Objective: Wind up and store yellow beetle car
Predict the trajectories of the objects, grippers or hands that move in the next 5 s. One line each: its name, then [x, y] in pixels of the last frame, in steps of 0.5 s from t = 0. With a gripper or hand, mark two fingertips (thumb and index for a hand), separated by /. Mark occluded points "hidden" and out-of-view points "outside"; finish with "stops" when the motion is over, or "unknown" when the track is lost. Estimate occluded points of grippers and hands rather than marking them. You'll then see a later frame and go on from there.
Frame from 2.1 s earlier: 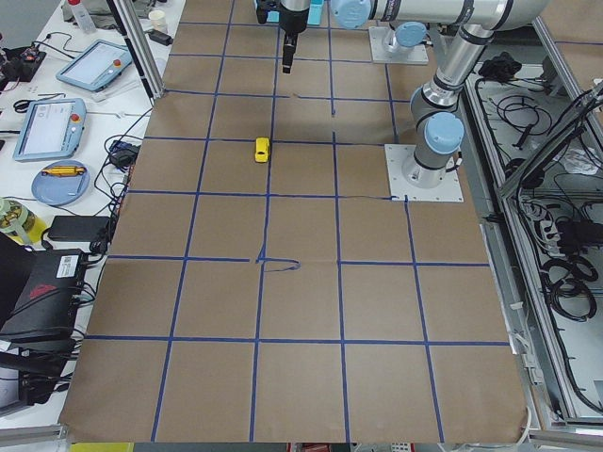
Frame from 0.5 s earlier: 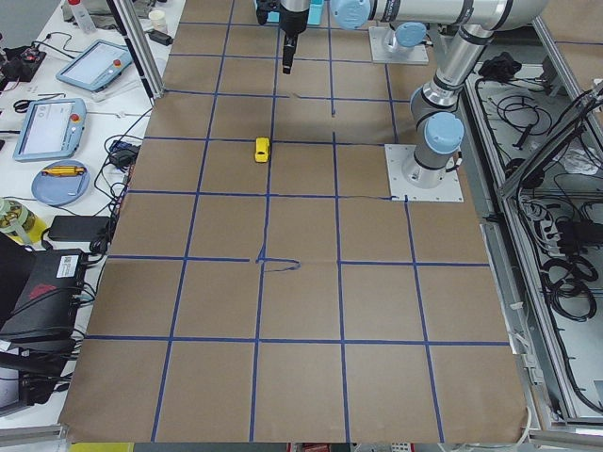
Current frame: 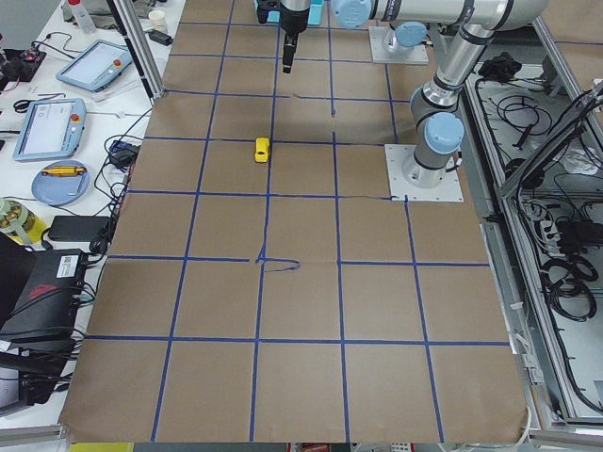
robot's left gripper: [287, 74]/[290, 54] [287, 74]/[290, 54] [287, 74]/[291, 55] [278, 86]/[287, 68] [258, 111]/[278, 98] [253, 126]/[277, 122] [248, 136]/[272, 136] [245, 140]/[268, 141] [248, 145]/[270, 146] [251, 147]/[271, 147] [254, 147]/[270, 147]

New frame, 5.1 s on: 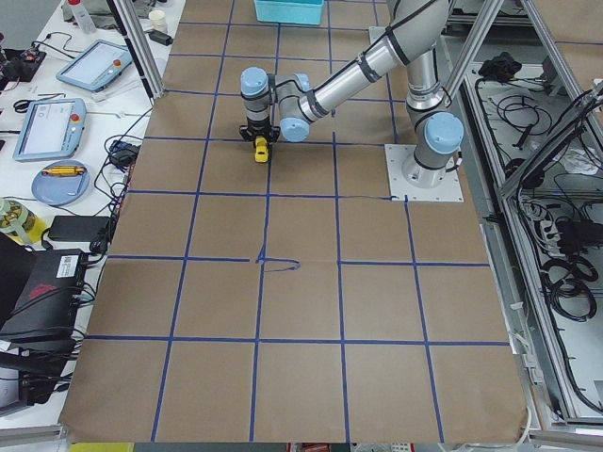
yellow toy beetle car: [261, 150] [261, 150] [260, 152] [259, 156] [258, 163] [257, 169] [257, 172] [257, 173] [259, 160] [263, 116] [268, 73]
robot's left gripper: [256, 147]/[269, 147] [257, 148]/[267, 148] [256, 150]/[266, 150] [255, 154]/[265, 154] [255, 160]/[265, 161] [254, 167]/[264, 167] [254, 171]/[264, 171] [254, 173]/[264, 173] [248, 171]/[268, 172] stops

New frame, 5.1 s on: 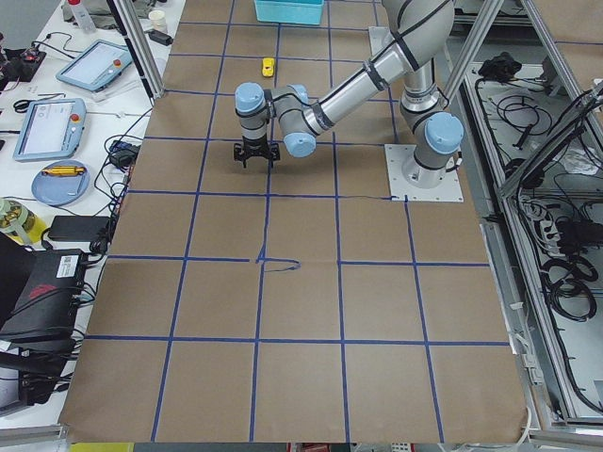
yellow toy beetle car: [269, 67] [269, 54] [270, 41] [270, 28] stops
human hand: outside outside outside [16, 49]/[24, 46] [21, 52]/[29, 50] [25, 55]/[33, 54] stops
robot's left gripper: [247, 167]/[271, 167] [252, 136]/[276, 128] [266, 92]/[282, 76] [285, 68]/[297, 52] [292, 70]/[302, 53] [284, 72]/[288, 54] [285, 72]/[285, 53] [288, 73]/[287, 54] stops
robot's right gripper: outside outside outside outside [299, 2]/outside [295, 12]/[282, 2] [290, 17]/[272, 10] [281, 19]/[263, 14] [280, 25]/[262, 22] [279, 30]/[261, 28] [275, 31]/[265, 30]

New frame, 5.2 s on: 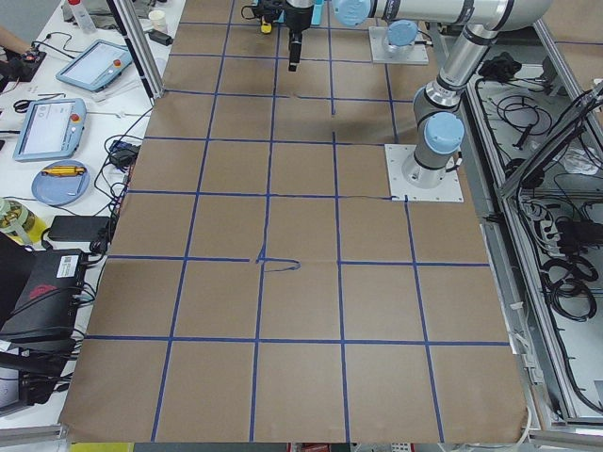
yellow toy beetle car: [267, 25] [265, 18] [263, 11] hidden hidden hidden hidden hidden hidden hidden hidden
robot's left gripper: [292, 72]/[292, 53] [294, 73]/[294, 55] [300, 76]/[300, 58] [294, 75]/[293, 56] [286, 67]/[285, 49] [281, 70]/[281, 51] stops
robot's right gripper: [273, 29]/[264, 28] [270, 27]/[261, 25] [271, 13]/[261, 13] outside outside outside [297, 4]/[289, 5] outside outside outside outside

